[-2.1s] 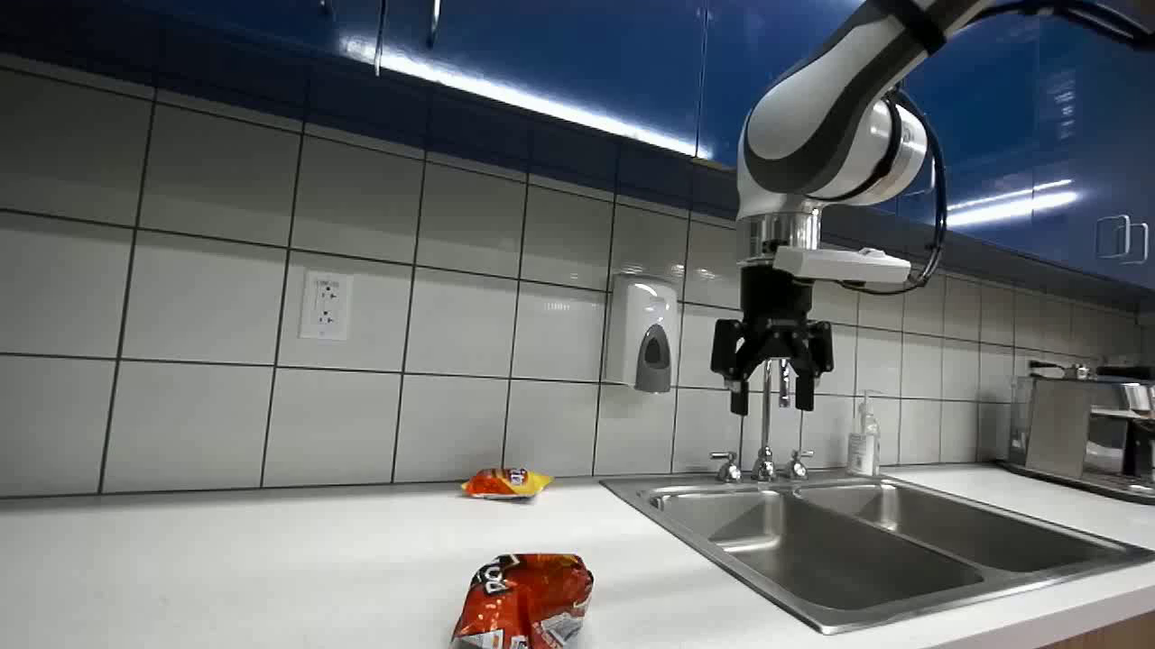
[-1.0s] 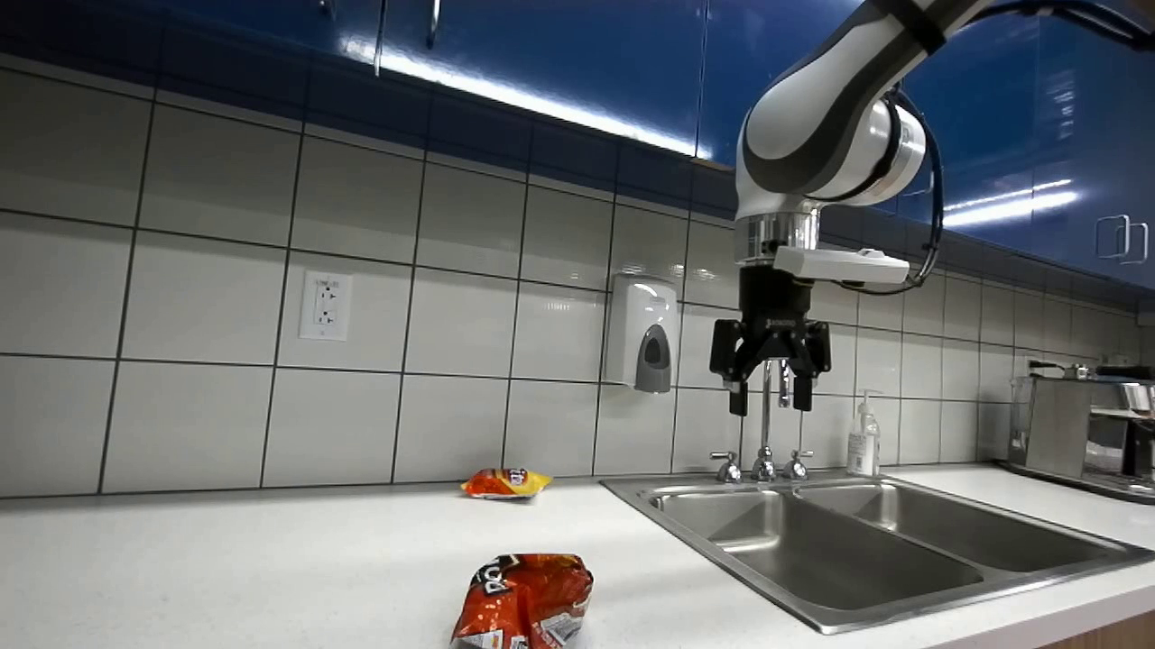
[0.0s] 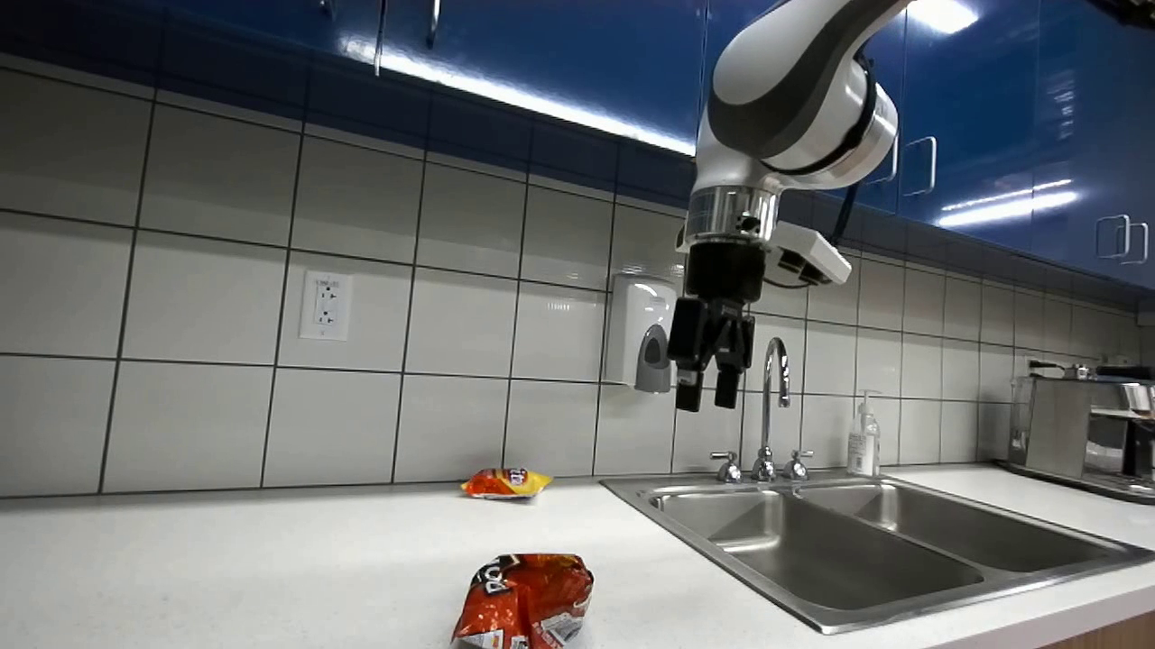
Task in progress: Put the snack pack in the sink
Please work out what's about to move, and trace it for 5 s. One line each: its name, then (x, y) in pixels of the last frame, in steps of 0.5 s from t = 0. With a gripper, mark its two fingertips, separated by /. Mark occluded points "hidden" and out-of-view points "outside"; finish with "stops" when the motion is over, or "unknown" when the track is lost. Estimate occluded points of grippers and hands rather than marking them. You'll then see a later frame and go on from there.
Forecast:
red Doritos chip bag: (523, 606) (523, 606) (523, 606) (523, 606) (523, 606) (523, 606) (523, 606) (522, 607) (521, 595) (530, 515) (582, 446)
gripper: (721, 406)/(691, 410) (684, 414)/(667, 426) (644, 440)/(636, 462) (610, 485)/(610, 516) (577, 510)/(577, 547) (555, 538)/(549, 579) (536, 558)/(528, 595) (527, 577)/(524, 590) (522, 580)/(522, 581) (523, 482)/(522, 482) (584, 419)/(584, 419)

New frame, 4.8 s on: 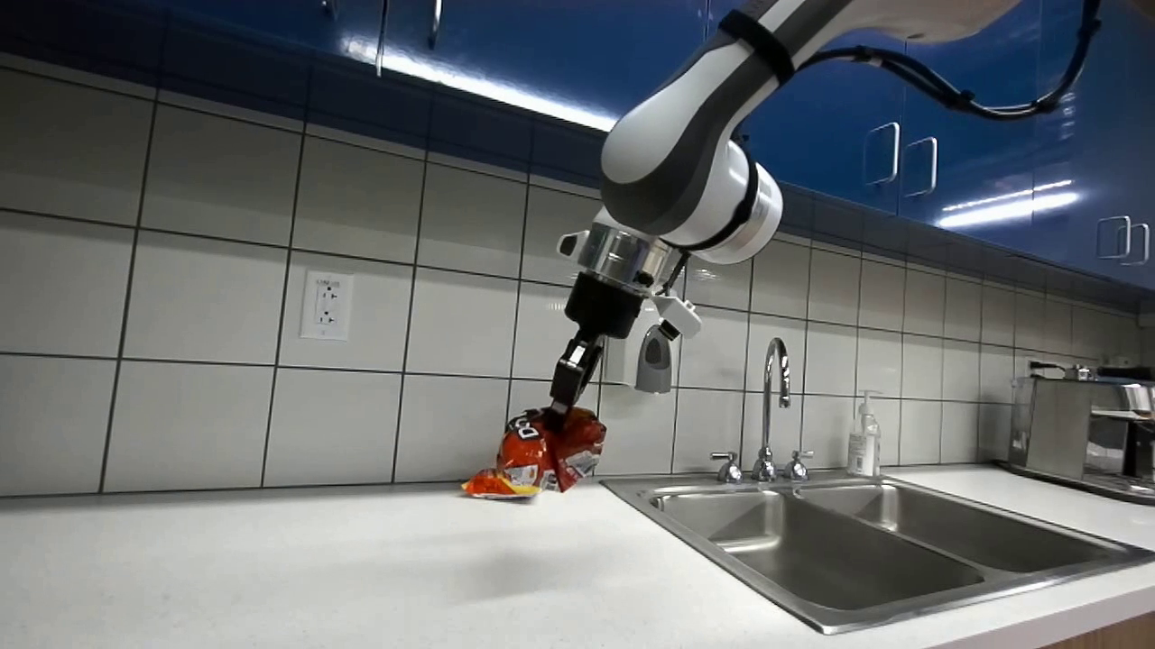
red Doritos chip bag: (550, 451) (630, 439) (681, 451) (717, 458) (743, 473) (759, 490) (771, 517) (783, 560) (782, 595) (778, 608) (778, 609)
gripper: (552, 429)/(551, 429) (631, 421)/(631, 421) (684, 438)/(683, 438) (716, 443)/(716, 443) (748, 462)/(748, 462) (758, 474)/(757, 474) (771, 504)/(771, 504) (784, 545)/(784, 545) (779, 598)/(779, 599) (774, 597)/(774, 597) (775, 588)/(771, 601)

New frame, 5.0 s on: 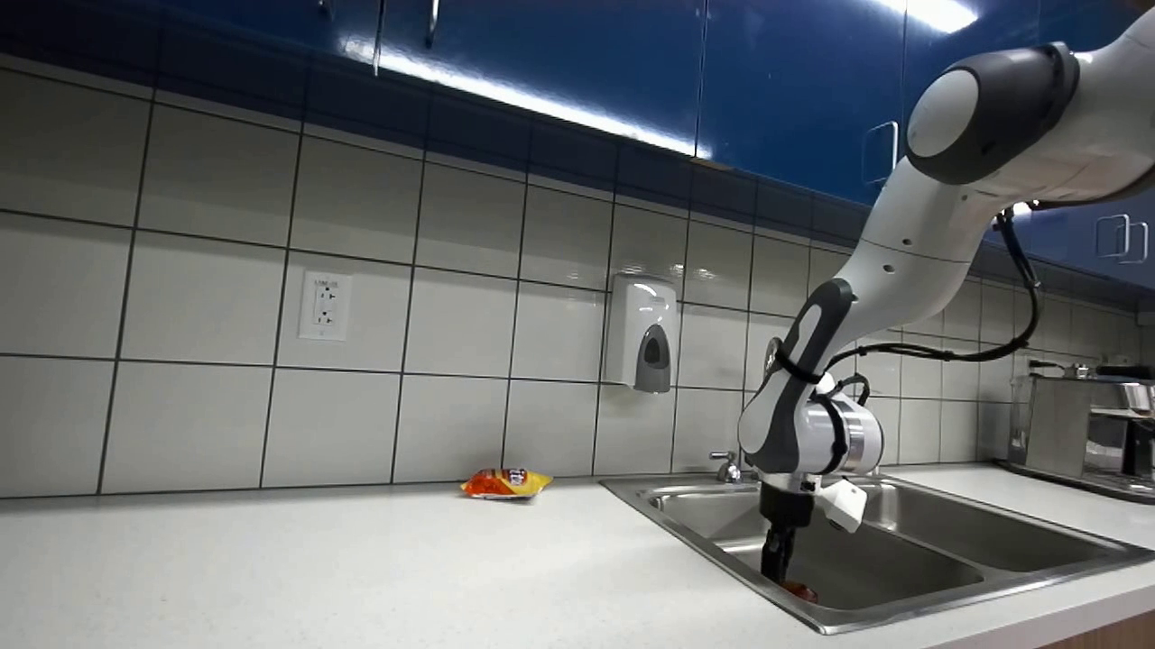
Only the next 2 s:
gripper: (775, 588)/(771, 601) (768, 529)/(760, 553) (772, 477)/(762, 497) (800, 458)/(787, 472) (820, 432)/(809, 440)

